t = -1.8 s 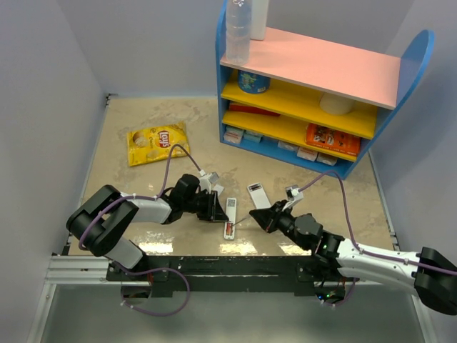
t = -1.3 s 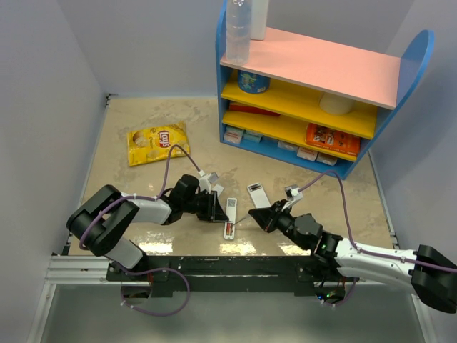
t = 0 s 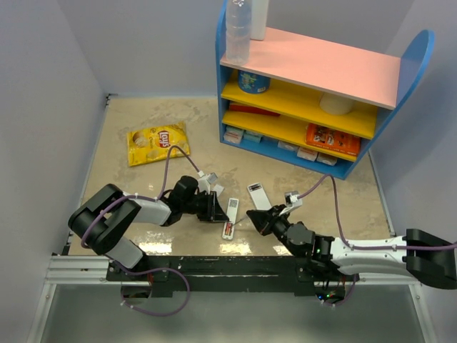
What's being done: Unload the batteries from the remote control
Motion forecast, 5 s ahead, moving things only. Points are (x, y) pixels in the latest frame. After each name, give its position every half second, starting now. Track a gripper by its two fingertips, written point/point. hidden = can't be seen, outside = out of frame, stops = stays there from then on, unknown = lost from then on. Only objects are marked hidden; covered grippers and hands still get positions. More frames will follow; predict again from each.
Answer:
thin screwdriver: (248, 215) (245, 224) (240, 235) (237, 242) (235, 240) (237, 225) hidden hidden hidden (261, 182) (259, 181)
slim white remote control: (231, 219) (231, 219) (227, 230) (223, 239) (222, 239) (227, 226) (229, 221) (230, 219) stops
red battery: (227, 229) (206, 247) (199, 247) stops
black battery: (255, 186) (255, 186) (255, 186) (255, 186) (255, 186) (255, 186) (255, 186) (255, 186) (255, 186) (252, 188) (247, 192)
robot's left gripper: (226, 219)/(229, 219) (227, 220)/(229, 220) (230, 214)/(234, 215) (231, 192)/(241, 194) (204, 175)/(217, 176) (199, 180)/(212, 181) (197, 183)/(211, 185) (199, 186)/(213, 188) (208, 197)/(221, 201) (212, 187)/(225, 192) (213, 189)/(225, 193)
robot's right gripper: (247, 214)/(248, 214) (243, 226)/(244, 225) (239, 236)/(240, 235) (236, 236)/(237, 235) (235, 238)/(236, 237) (237, 221)/(238, 220) (239, 207)/(240, 206) (257, 180)/(259, 180) (273, 170)/(275, 169) (264, 171)/(266, 170) (260, 176)/(262, 175)

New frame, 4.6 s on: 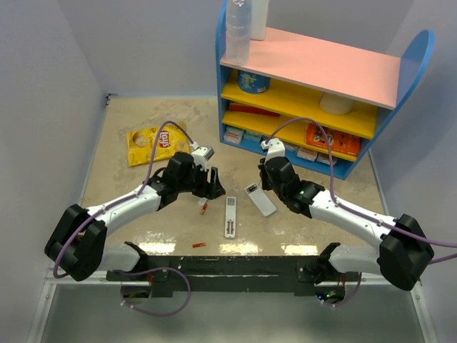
thin screwdriver: (261, 182) (258, 181) (258, 182) (255, 183) (254, 183) (255, 182) (256, 187) (254, 189) (251, 187) (254, 189) (258, 190)
black battery: (251, 188) (246, 193) (246, 193) (244, 197) stops
black battery: (253, 190) (248, 194) (248, 194) (247, 197) stops
robot's left gripper: (212, 188)/(225, 192) (213, 191)/(225, 194) (220, 186)/(231, 189) (221, 185)/(231, 188) (222, 188)/(231, 191) (234, 189)/(243, 192) (238, 192)/(244, 193) (237, 188)/(243, 188) stops
robot's right gripper: (262, 173)/(264, 172) (260, 176)/(261, 176) (260, 176)/(262, 175) (256, 177)/(257, 177) (255, 179)/(256, 178) (260, 178)/(262, 177) (257, 183)/(258, 183) (254, 185)/(256, 185) (252, 186)/(254, 185) (252, 183)/(253, 183) (259, 188)/(261, 187)

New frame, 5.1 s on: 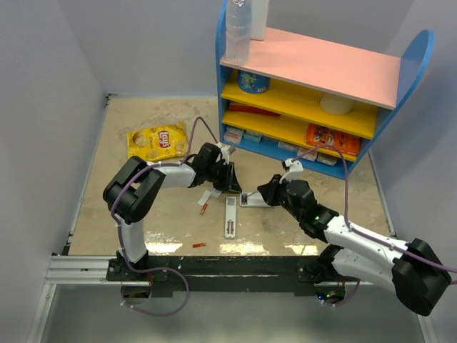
thin screwdriver: (259, 190) (262, 192) (264, 192) (265, 191) (264, 189) (264, 189) (263, 183) (264, 181) (264, 183) (263, 183) (261, 185)
black battery: (243, 199) (243, 199) (243, 199) (243, 197) (244, 192) (244, 190) (240, 189) stops
robot's left gripper: (238, 190)/(241, 190) (238, 189)/(241, 189) (238, 189)/(241, 189) (238, 189)/(241, 189) (238, 189)/(241, 189) (238, 189)/(241, 189) (232, 184)/(236, 184) (232, 178)/(236, 178) (241, 185)/(245, 185) stops
robot's right gripper: (260, 187)/(261, 187) (263, 190)/(265, 190) (266, 191)/(267, 191) (268, 190)/(269, 191) (269, 189)/(270, 189) (265, 186)/(266, 186) (265, 180)/(267, 180) (266, 175)/(267, 175) (267, 181)/(268, 181) (265, 180)/(266, 180) (261, 182)/(262, 181)

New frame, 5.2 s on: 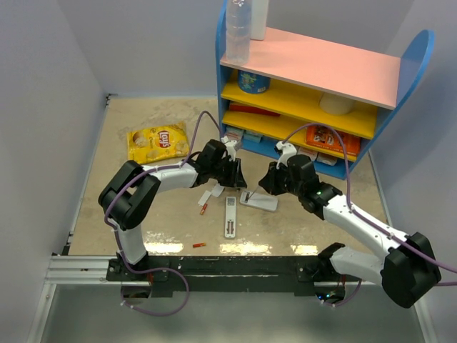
thin screwdriver: (260, 185) (257, 186) (253, 187) (250, 187) (257, 192) (260, 193) (261, 191) stops
robot's right gripper: (262, 182)/(263, 182) (259, 183)/(261, 182) (249, 181)/(251, 180) (249, 184)/(251, 183) (257, 189)/(258, 189) (261, 191)/(263, 190) (263, 188)/(264, 188) (262, 186)/(263, 186) (265, 188)/(266, 188) stops

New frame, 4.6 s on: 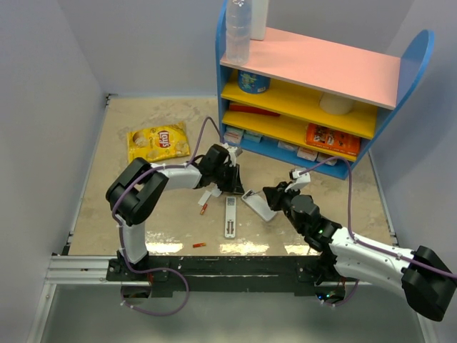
thin screwdriver: (264, 190) (264, 190) (261, 187) (258, 183) (260, 198) (265, 225) (269, 239) stops
black battery: (248, 194) (248, 194) (244, 189) (239, 182) stops
robot's left gripper: (242, 192)/(244, 192) (243, 193)/(244, 193) (236, 186)/(238, 187) (232, 176)/(235, 176) (212, 157)/(232, 165) (192, 162)/(214, 172) (190, 166)/(212, 175) (190, 165)/(212, 175) (194, 165)/(214, 177) (199, 167)/(215, 180) (198, 167)/(214, 180)
robot's right gripper: (265, 187)/(267, 187) (265, 188)/(267, 188) (262, 185)/(264, 184) (260, 180)/(261, 180) (258, 197)/(259, 197) (267, 223)/(268, 223) (274, 227)/(276, 230) (279, 213)/(290, 224) (276, 184)/(301, 190) (293, 178)/(314, 178) (287, 181)/(309, 179)

